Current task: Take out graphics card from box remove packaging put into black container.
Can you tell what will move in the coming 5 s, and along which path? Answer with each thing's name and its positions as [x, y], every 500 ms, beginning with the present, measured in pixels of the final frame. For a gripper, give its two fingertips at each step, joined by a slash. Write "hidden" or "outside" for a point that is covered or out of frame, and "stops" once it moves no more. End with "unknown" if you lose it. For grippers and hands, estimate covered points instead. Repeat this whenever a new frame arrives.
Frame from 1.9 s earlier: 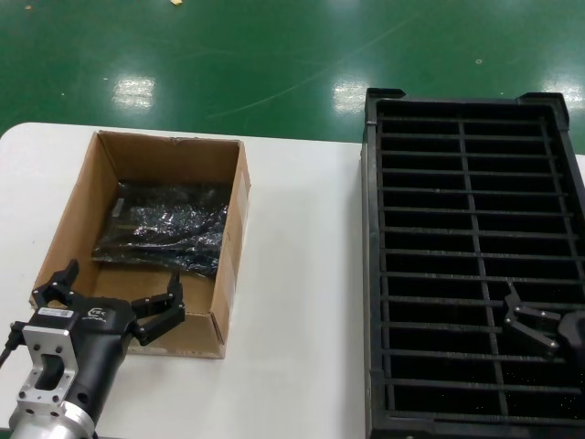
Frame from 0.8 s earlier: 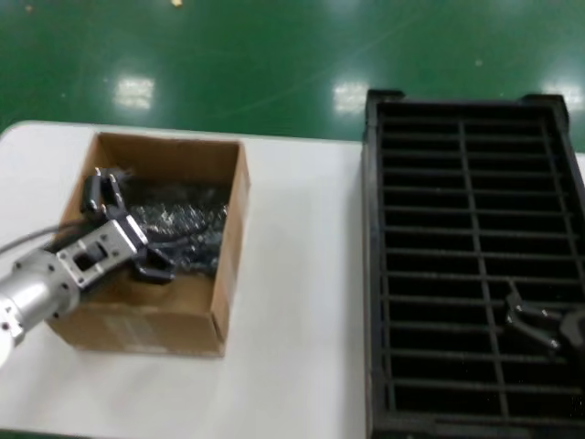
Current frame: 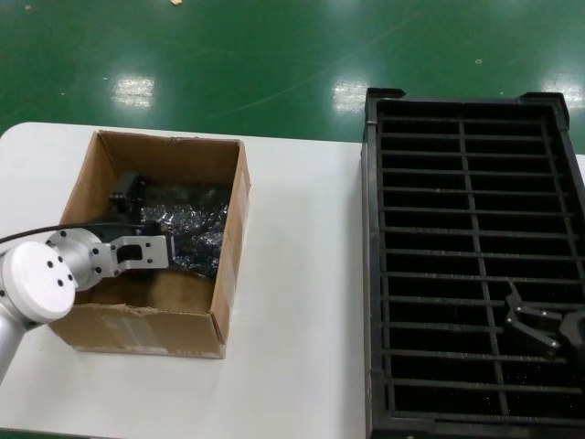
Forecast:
translucent anti-static bag: [163, 229] [163, 229] [163, 229] [164, 229] [163, 212] [146, 166] [164, 169] [199, 204] [207, 212] [214, 220] [218, 227]
graphics card with silver bracket: [165, 226] [165, 226] [165, 226] [165, 226] [159, 214] [135, 175] [149, 177] [183, 208] [191, 216] [198, 224] [203, 230]
robot's left gripper: [151, 184]/[160, 252] [163, 189]/[170, 240] [169, 216]/[172, 238] [168, 224]/[168, 231] [158, 199]/[159, 203] [129, 140]/[131, 145] [141, 120]/[143, 125] [208, 204]/[208, 209] [212, 208]/[212, 213] stops
robot's right gripper: [514, 284]/outside [514, 284]/outside [514, 284]/outside [514, 284]/outside [514, 284]/outside [514, 284]/outside [514, 284]/outside [514, 284]/outside [522, 277]/outside [442, 240]/[535, 206] [346, 229]/[409, 179]

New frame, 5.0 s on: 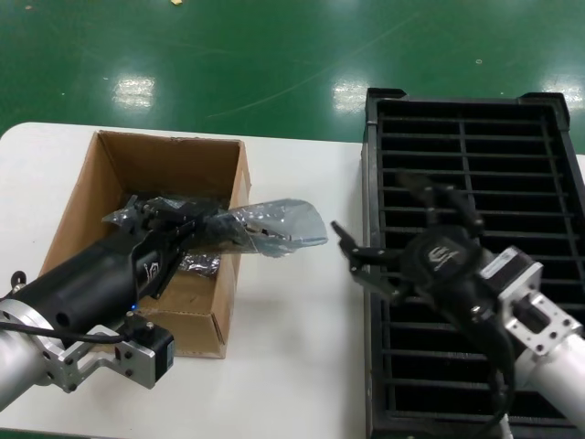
translucent anti-static bag: [218, 227] [218, 227] [218, 227] [216, 228] [213, 229] [210, 230] [206, 229] [201, 229] [203, 226] [219, 219] [219, 205]
graphics card with silver bracket: [203, 230] [203, 230] [203, 230] [203, 230] [202, 230] [200, 230] [197, 229] [192, 228] [198, 225] [231, 217] [347, 205]
robot's right gripper: [342, 229]/[401, 180] [301, 245]/[324, 216] [299, 228]/[307, 217] [291, 232]/[293, 227] [273, 234]/[274, 229] [266, 250]/[268, 239] [254, 242]/[262, 215] [242, 240]/[249, 222] [251, 233]/[255, 222] [296, 220]/[301, 209] [391, 214]/[397, 202]

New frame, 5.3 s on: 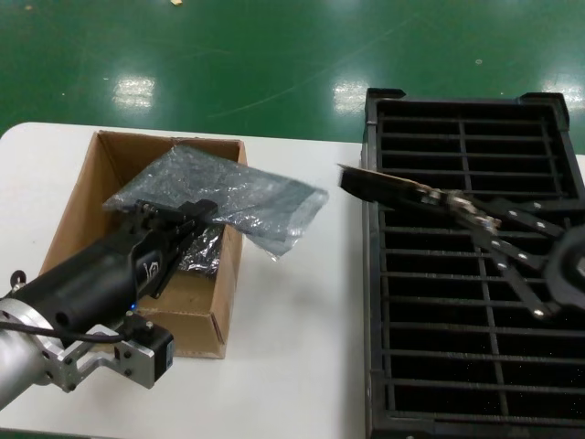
graphics card with silver bracket: [416, 198] [433, 208] [423, 237] [455, 284] [466, 293] [486, 306] [492, 310] [487, 317] [485, 329] [486, 325] [478, 329]
robot's right gripper: [468, 217]/[476, 205] [489, 223]/[497, 211] [462, 233]/[467, 220] [498, 284]/[500, 271] [500, 284]/[502, 272] [525, 306]/[524, 293] [518, 305]/[517, 292] [514, 311]/[512, 298] [514, 321]/[512, 308] [516, 312]/[514, 299] [504, 325]/[502, 312]

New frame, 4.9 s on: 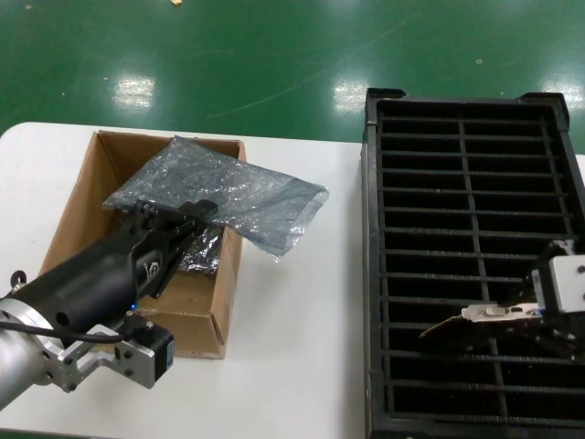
translucent anti-static bag: [219, 195] [219, 195] [219, 195] [219, 195] [219, 195] [253, 205] [295, 217] [304, 245] [304, 278] [304, 310] [304, 310]
graphics card with silver bracket: [481, 328] [466, 334] [451, 334] [447, 338] stops
robot's left gripper: [212, 208]/[212, 213] [212, 208]/[212, 213] [212, 208]/[212, 213] [212, 208]/[212, 213] [212, 208]/[212, 213] [213, 208]/[213, 213] [261, 223]/[265, 228] [298, 278]/[302, 280] [286, 263]/[294, 267] [276, 223]/[298, 236] [152, 21]/[211, 89]
robot's right gripper: [507, 321]/[505, 308] [485, 328]/[482, 315] [460, 330]/[456, 314] [473, 334]/[466, 298] [523, 281]/[544, 211] [555, 256]/outside stops

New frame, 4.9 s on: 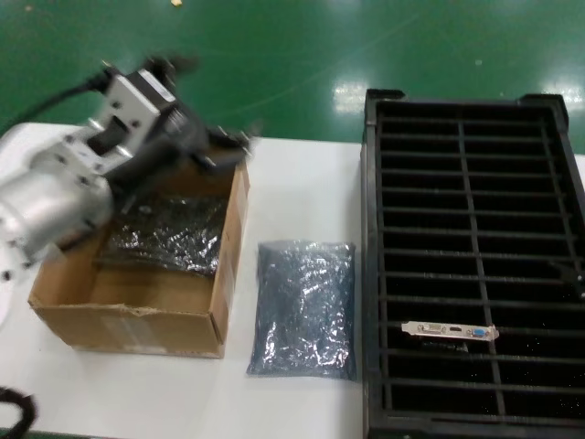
robot's left gripper: [194, 64]/[246, 114] outside/[170, 95] [111, 44]/[197, 137] [110, 97]/[206, 169] [100, 153]/[201, 202] [87, 218]/[187, 243] [78, 263]/[176, 273] stops
robot's right gripper: [555, 259]/outside [541, 257]/outside [501, 249]/[572, 171] [481, 243]/[564, 178] [481, 244]/[573, 198] [496, 259]/outside [510, 278]/outside stops

